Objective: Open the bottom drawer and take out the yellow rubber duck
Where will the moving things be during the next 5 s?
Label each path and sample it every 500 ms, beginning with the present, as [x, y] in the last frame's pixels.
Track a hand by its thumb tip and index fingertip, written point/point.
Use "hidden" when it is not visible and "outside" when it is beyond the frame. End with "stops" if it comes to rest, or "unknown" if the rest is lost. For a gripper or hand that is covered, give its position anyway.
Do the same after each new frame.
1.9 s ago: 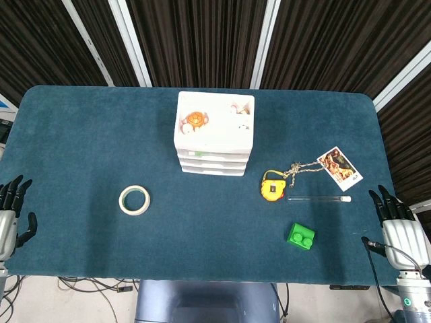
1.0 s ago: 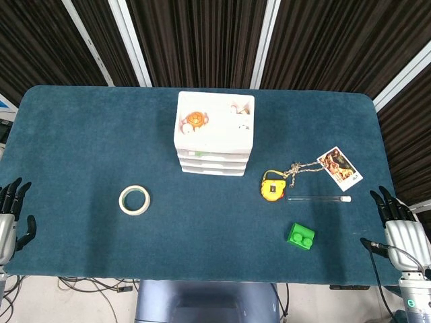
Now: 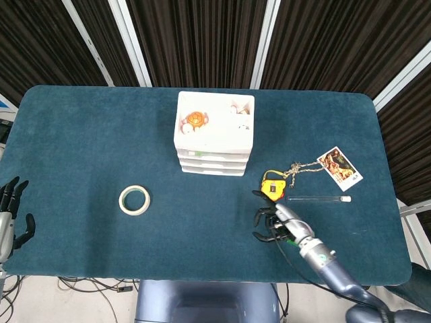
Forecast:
left hand: [29, 215]/[28, 181] [28, 213]/[26, 180] [28, 214]/[26, 181] [28, 213]/[25, 180] [28, 213]/[25, 180] [26, 212]/[23, 180] [24, 212]/[21, 179] stops
right hand: [253, 233]/[253, 192] [218, 223]/[218, 187] [209, 209]/[211, 180] [205, 203]/[209, 177] [203, 199]/[208, 174] [202, 196]/[207, 172] [200, 195]/[206, 171] [199, 194]/[204, 171] [197, 195]/[203, 171] [197, 198]/[200, 175] [197, 203]/[198, 180]

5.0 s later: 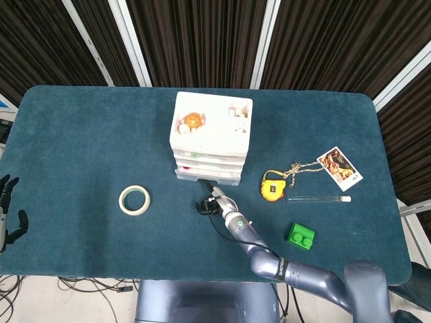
clear plastic drawer: [209, 166] [209, 170] [209, 170] [209, 170] [209, 170] [208, 174] [207, 180] [206, 187] stops
yellow rubber duck: hidden [209, 170] [209, 170] [209, 170] [209, 170] [209, 175] [208, 181] [207, 188] [207, 192] stops
right hand: [197, 203]/[198, 180] [197, 213]/[195, 192] [203, 213]/[199, 189] [207, 207]/[204, 181] [210, 204]/[207, 178] [209, 207]/[205, 185] [210, 211]/[203, 193] [211, 219]/[203, 200] [210, 217]/[203, 198] [211, 205]/[204, 184] [211, 199]/[203, 178]

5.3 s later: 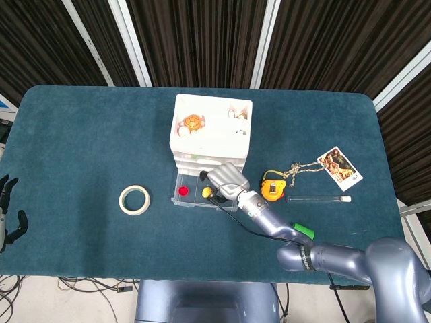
yellow rubber duck: [207, 192] [207, 192] [207, 192] [207, 192] [207, 192] [207, 192] [206, 192] [206, 189] [228, 198] [254, 210] [251, 212]
right hand: [211, 198]/[202, 179] [207, 201]/[197, 187] [207, 198]/[198, 184] [206, 199]/[198, 186] [205, 198]/[199, 187] [205, 198]/[201, 188] [204, 197]/[202, 188] [207, 194]/[201, 184] [229, 203]/[224, 193] [255, 215]/[250, 205] [256, 217]/[249, 205]

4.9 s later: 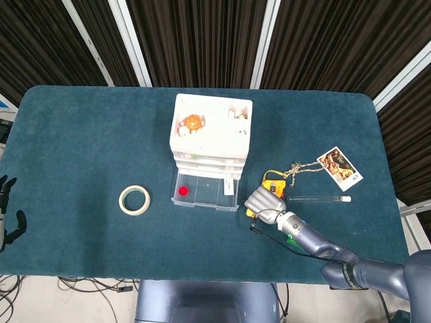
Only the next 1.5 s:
left hand: [20, 211]/[15, 178] [18, 211]/[14, 178] [21, 210]/[17, 177] [27, 214]/[26, 180]
right hand: [254, 217]/[248, 207] [269, 217]/[259, 192] [324, 220]/[324, 181] [338, 235]/[340, 189]

